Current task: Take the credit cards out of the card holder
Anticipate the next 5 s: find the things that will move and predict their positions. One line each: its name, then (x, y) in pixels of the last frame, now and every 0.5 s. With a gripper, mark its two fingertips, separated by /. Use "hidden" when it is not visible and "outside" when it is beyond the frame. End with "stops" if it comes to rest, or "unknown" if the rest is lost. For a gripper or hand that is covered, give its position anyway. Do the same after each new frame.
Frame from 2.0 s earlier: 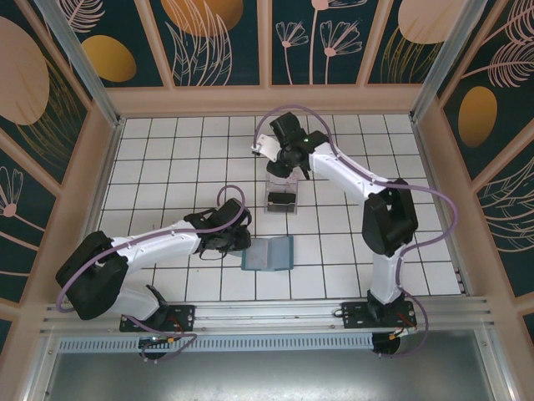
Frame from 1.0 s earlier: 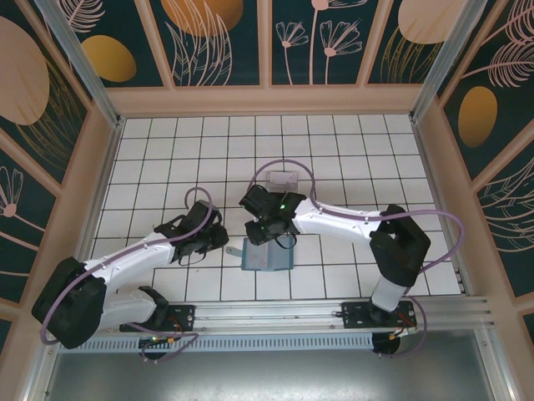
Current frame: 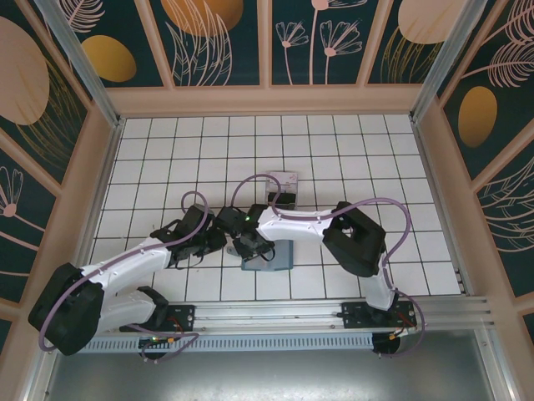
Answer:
blue card holder: (267, 253) (267, 253) (272, 255) (270, 255) (270, 256) (271, 256) (274, 254) (279, 254) (285, 256) (283, 257) (281, 258)
pale card with red floral pattern: (258, 253) (258, 253) (263, 255) (260, 256) (261, 258) (262, 256) (264, 255) (270, 253) (276, 254) (273, 255) (271, 256)
robot's left gripper: (219, 241)/(223, 239) (222, 242)/(225, 241) (233, 235)/(237, 234) (250, 240)/(254, 239) (257, 247)/(260, 246) (265, 246)/(269, 246) (282, 247)/(286, 247) (291, 248)/(294, 248) (297, 252)/(301, 253) (290, 251)/(294, 252) (261, 244)/(265, 244)
robot's right gripper: (250, 254)/(259, 250) (254, 252)/(255, 251) (260, 252)/(261, 252) (266, 249)/(267, 249) (269, 250)/(270, 249) (275, 239)/(282, 239) (293, 228)/(302, 229) (295, 215)/(305, 216) (301, 219)/(312, 219) (296, 219)/(306, 220) (283, 234)/(292, 236)

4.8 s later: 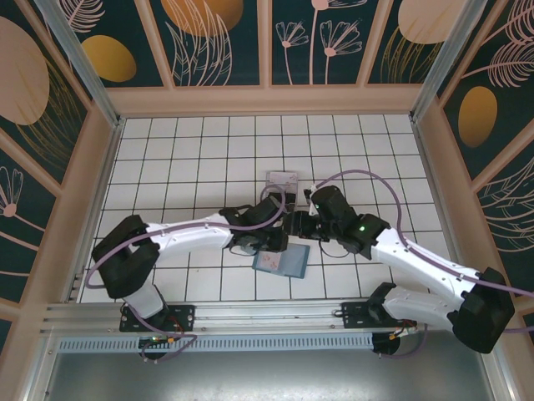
pale card with red floral pattern: (271, 256) (271, 256) (271, 256) (271, 256) (271, 256) (271, 255) (272, 255) (273, 253) (279, 252) (290, 252) (294, 232)
robot's left gripper: (280, 244)/(284, 244) (258, 247)/(262, 247) stops
robot's right gripper: (285, 224)/(294, 225) (282, 241)/(289, 244) (276, 247)/(281, 249) (278, 255)/(283, 257) (276, 254)/(281, 256) (276, 251)/(280, 254) (273, 254)/(277, 256) (276, 249)/(279, 251) (284, 250)/(284, 250) (295, 252)/(295, 252) (300, 236)/(300, 236)

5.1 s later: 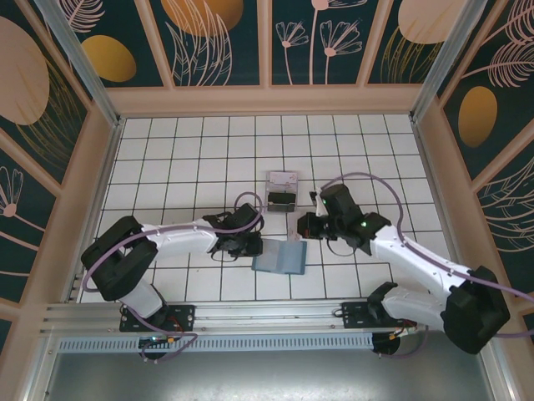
pale card with red floral pattern: (295, 226) (282, 192) (282, 187) (282, 182) stops
robot's left gripper: (255, 250)/(258, 250) (253, 251)/(257, 250) (254, 247)/(258, 247) (253, 247)/(258, 247) (253, 247)/(257, 247) (252, 247)/(257, 247) (252, 247)/(256, 247) (249, 237)/(253, 237) (236, 226)/(240, 225) (227, 225)/(231, 224) (224, 225)/(228, 224)
robot's right gripper: (298, 227)/(298, 227) (287, 196)/(287, 196) (291, 185)/(292, 185) (286, 174)/(286, 174) (286, 177)/(286, 177) (287, 181)/(287, 179) (287, 166)/(288, 159) (281, 154)/(287, 147) (272, 196)/(279, 194) (259, 239)/(268, 236) (258, 256)/(269, 252)

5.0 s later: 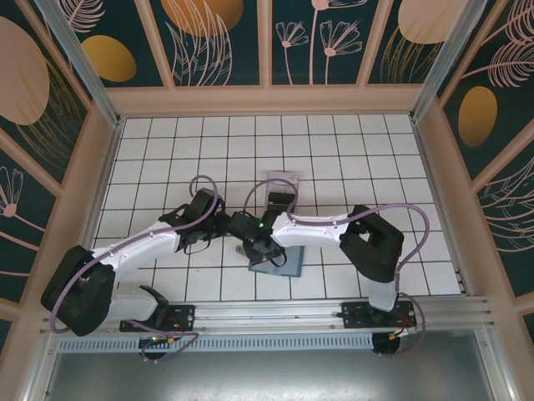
robot's left gripper: (224, 225)/(228, 224) (224, 225)/(228, 224) (223, 225)/(227, 224) (227, 225)/(231, 224) (245, 245)/(248, 245) (257, 252)/(260, 252) (265, 249)/(269, 248) (281, 250)/(285, 250) (275, 239)/(279, 239) (256, 248)/(260, 248) (272, 248)/(276, 248)
robot's right gripper: (258, 256)/(269, 252) (260, 256)/(266, 253) (262, 252)/(262, 251) (260, 250)/(260, 250) (268, 252)/(268, 252) (269, 249)/(269, 249) (272, 246)/(278, 244) (291, 227)/(300, 226) (287, 234)/(296, 233) (270, 235)/(277, 235) (276, 230)/(282, 231)

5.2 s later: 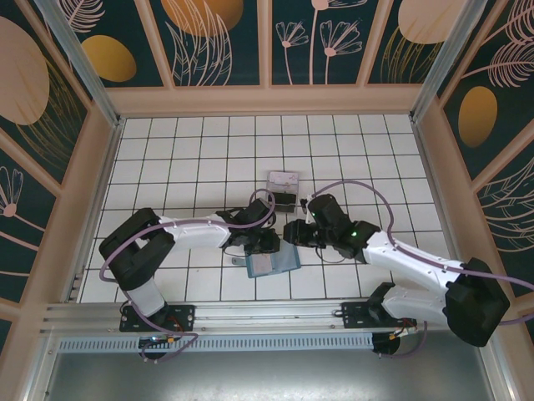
pale pink card: (261, 258) (261, 258) (261, 258) (261, 258) (262, 257) (263, 257) (263, 257) (264, 257) (264, 257) (267, 256) (272, 241)
robot's left gripper: (273, 249)/(277, 248) (273, 247)/(277, 246) (268, 242)/(272, 242) (262, 244)/(265, 244) (253, 250)/(256, 249) (251, 256)/(254, 255) stops
robot's right gripper: (284, 233)/(289, 234) (284, 251)/(286, 252) (280, 250)/(281, 251) (271, 248)/(273, 249) (268, 251)/(272, 252) (267, 252)/(273, 253) (265, 252)/(271, 254) (266, 254)/(270, 255) (268, 255)/(270, 255) (271, 253)/(272, 253) (282, 248)/(282, 248)

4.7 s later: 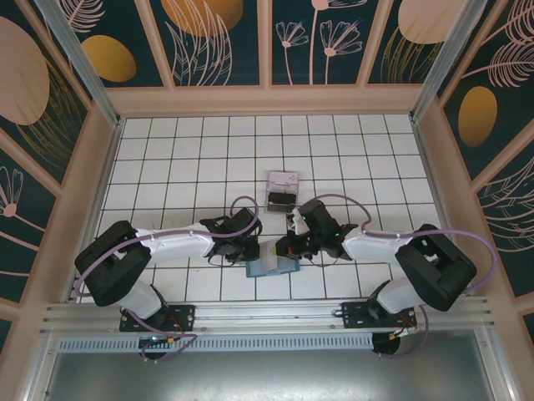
pale pink card: (269, 256) (274, 231) (280, 207) (285, 182) stops
robot's left gripper: (252, 255)/(256, 255) (247, 254)/(250, 254) (248, 250)/(252, 250) (250, 249)/(254, 249) (249, 249)/(253, 249) (248, 250)/(251, 250) (247, 250)/(251, 250) (247, 249)/(251, 249) (246, 246)/(249, 246) (230, 232)/(238, 231) (178, 208)/(208, 202)
robot's right gripper: (274, 252)/(275, 253) (285, 238)/(285, 238) (299, 191)/(299, 191) (296, 184)/(296, 183) (287, 173)/(287, 173) (284, 173)/(284, 173) (286, 176)/(286, 176) (285, 181)/(286, 175) (284, 167)/(290, 150) (294, 166)/(311, 149) (340, 184)/(369, 181)

